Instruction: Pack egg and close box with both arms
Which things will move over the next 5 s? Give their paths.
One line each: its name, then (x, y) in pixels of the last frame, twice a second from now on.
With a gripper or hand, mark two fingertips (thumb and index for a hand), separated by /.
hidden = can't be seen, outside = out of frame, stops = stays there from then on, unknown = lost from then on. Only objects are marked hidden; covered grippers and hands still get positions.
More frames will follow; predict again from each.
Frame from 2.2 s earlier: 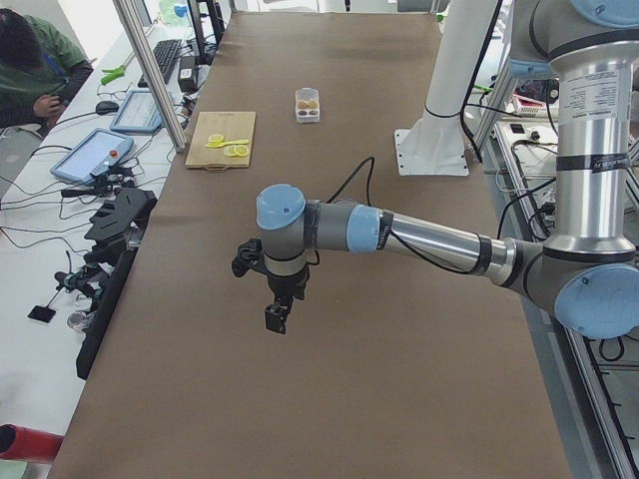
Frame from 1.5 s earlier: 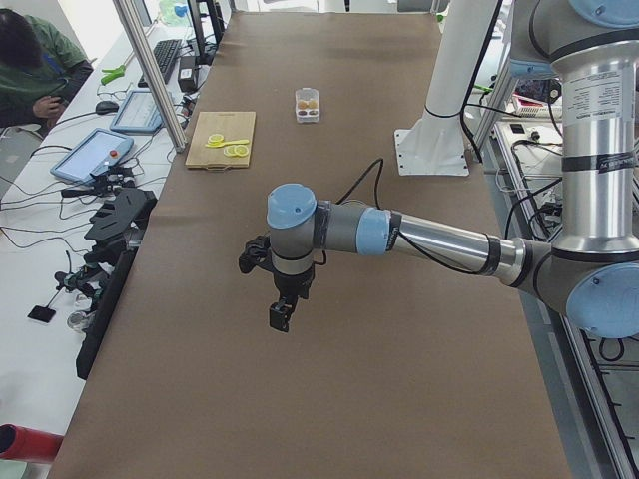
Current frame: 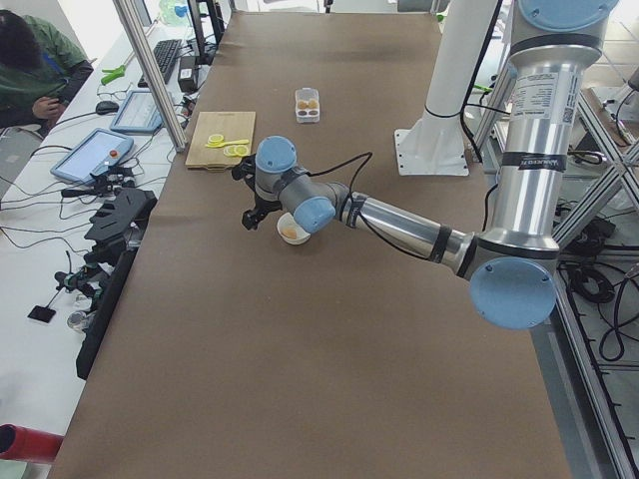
hand on the left: (57, 99)/(61, 104) (57, 99)/(61, 104) (57, 99)/(61, 104) (57, 100)/(61, 104) (57, 100)/(61, 104) (57, 100)/(61, 104) (57, 101)/(61, 105) (57, 102)/(62, 106) (48, 91)/(53, 96) (46, 76)/(51, 82) (52, 63)/(58, 70)
hand on the right: (61, 105)/(54, 115) (61, 105)/(54, 115) (61, 105)/(54, 115) (61, 105)/(54, 115) (61, 105)/(54, 115) (61, 105)/(54, 115) (61, 105)/(54, 115) (61, 106)/(54, 116) (47, 89)/(47, 98) (49, 64)/(55, 71) (65, 49)/(69, 54)
robot's left gripper: (255, 227)/(279, 209) (274, 216)/(295, 200) (284, 225)/(302, 212) (286, 229)/(300, 218) (286, 231)/(300, 220) (283, 231)/(297, 220) (283, 233)/(297, 223) (284, 235)/(297, 225) stops
robot's right gripper: (327, 17)/(324, 11) (322, 31)/(322, 22) (322, 36)/(321, 27) stops

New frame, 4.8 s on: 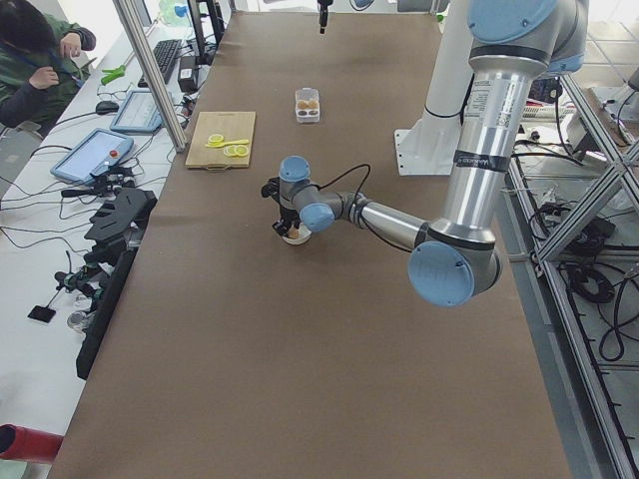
brown egg: (293, 233) (293, 233) (294, 220) hidden hidden hidden (313, 113) (310, 110) stops
hand on the left: (51, 68)/(57, 76) (54, 57)/(59, 62) (52, 58)/(57, 63) (52, 59)/(58, 63) (55, 58)/(61, 62) (54, 58)/(61, 62) (54, 58)/(60, 63) (55, 61)/(62, 66) (57, 65)/(64, 70) (47, 72)/(53, 78) (33, 80)/(39, 86)
hand on the right: (63, 51)/(68, 56) (67, 47)/(70, 51) (68, 48)/(70, 52) (69, 48)/(71, 53) (70, 48)/(72, 54) (71, 47)/(73, 53) (73, 46)/(75, 52) (75, 48)/(78, 54) (77, 51)/(81, 57) stops
robot's left gripper: (285, 236)/(296, 228) (285, 236)/(295, 229) (286, 225)/(296, 218) (289, 202)/(299, 194) (298, 168)/(308, 161) (312, 125)/(321, 118) (318, 107)/(328, 102) (310, 98)/(320, 94) (303, 101)/(312, 98) stops

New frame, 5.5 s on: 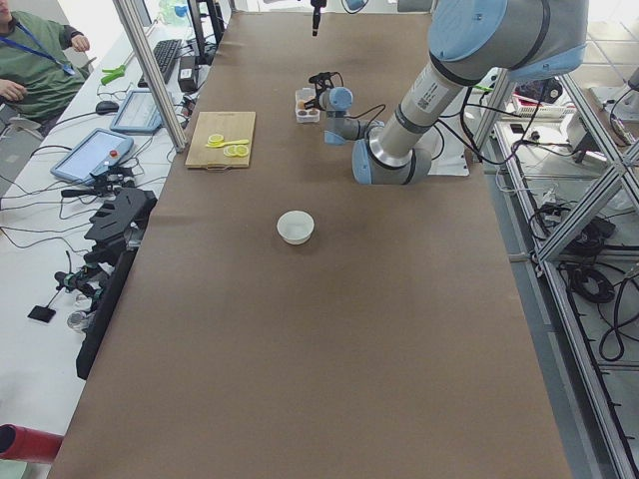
hand on the left: (20, 87)/(26, 94) (46, 111)/(49, 117) (55, 120)/(58, 126) stops
hand on the right: (77, 49)/(85, 51) (81, 61)/(92, 57) (84, 65)/(96, 59) (86, 64)/(97, 59) (87, 63)/(98, 60) (87, 63)/(99, 59) (87, 64)/(100, 58) (85, 59)/(97, 59) (76, 48)/(87, 50) (70, 41)/(81, 43) (76, 47)/(87, 49)
robot's left gripper: (308, 104)/(317, 102) (309, 104)/(318, 101) (309, 104)/(318, 101) (305, 105)/(323, 100) (301, 104)/(318, 96) (307, 105)/(309, 102) (315, 122)/(315, 122) (311, 118)/(311, 117) (306, 121)/(306, 121) stops
robot's right gripper: (314, 38)/(316, 30) (314, 38)/(316, 30) (314, 38)/(315, 30) (314, 38)/(315, 30) (313, 38)/(315, 30) (312, 38)/(313, 30) (311, 39)/(314, 32) (309, 39)/(313, 33) (309, 39)/(313, 34) (308, 44)/(312, 41) (302, 55)/(306, 55)

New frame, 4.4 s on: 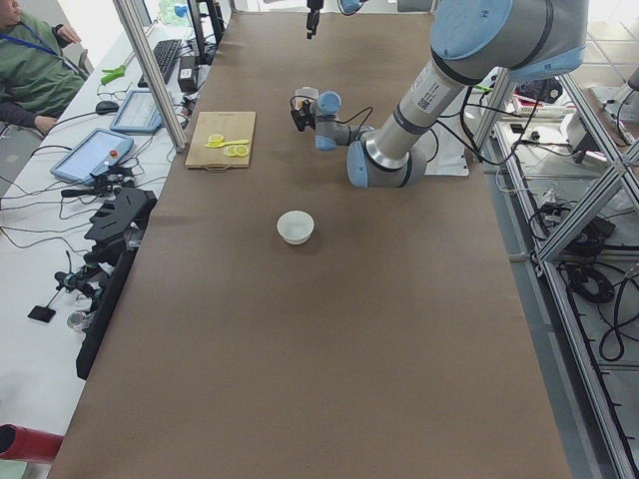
hand on the right: (69, 40)/(79, 42) (74, 45)/(85, 48) (80, 51)/(92, 54) (76, 47)/(87, 50) (77, 49)/(90, 53) (82, 54)/(96, 59) (82, 54)/(96, 59) (82, 53)/(96, 58) (79, 44)/(93, 47) (76, 35)/(89, 37) (73, 30)/(86, 30)
robot's right gripper: (309, 42)/(313, 38) (304, 52)/(308, 52) (299, 62)/(303, 63) (301, 79)/(304, 80) (304, 87)/(304, 88) stops

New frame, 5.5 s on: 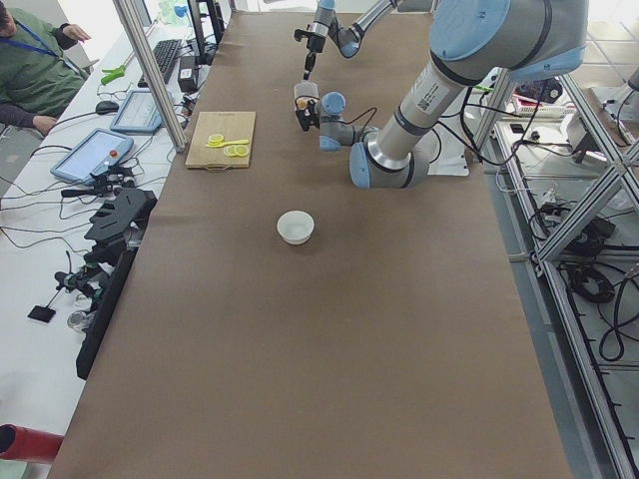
hand on the left: (55, 120)/(58, 126) (55, 120)/(58, 126) (55, 120)/(58, 126) (54, 116)/(58, 122) (50, 101)/(57, 106) (46, 86)/(55, 91) stops
hand on the right: (76, 39)/(89, 40) (76, 52)/(87, 55) (76, 65)/(86, 71) (74, 77)/(83, 85) (67, 87)/(74, 96) (59, 96)/(66, 107) (56, 101)/(62, 112) stops
robot's right gripper: (304, 81)/(304, 82) (303, 80)/(303, 80) (302, 78)/(302, 78) (301, 76)/(302, 77) (302, 75)/(302, 76) (300, 78)/(300, 78) (301, 82)/(301, 82) (304, 88)/(304, 88) (305, 94)/(305, 94) (303, 94)/(305, 94) (304, 88)/(308, 89)

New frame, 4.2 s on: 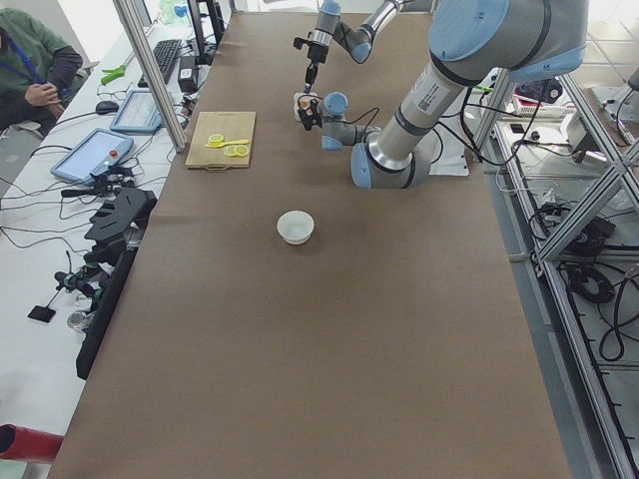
robot's left gripper: (313, 118)/(313, 118) (314, 118)/(314, 118) (314, 118)/(314, 118) (312, 118)/(312, 117) (318, 129)/(315, 117) (326, 139)/(328, 119) (308, 173)/(317, 154) (275, 237)/(290, 215) (279, 305)/(291, 274) (299, 349)/(309, 314) (305, 357)/(316, 323)
robot's right gripper: (305, 95)/(305, 95) (303, 91)/(306, 92) (302, 85)/(306, 84) (300, 66)/(308, 63) (297, 47)/(305, 41) (311, 40)/(314, 29) (326, 22)/(323, 11) (338, 9)/outside (346, 10)/(344, 0) stops

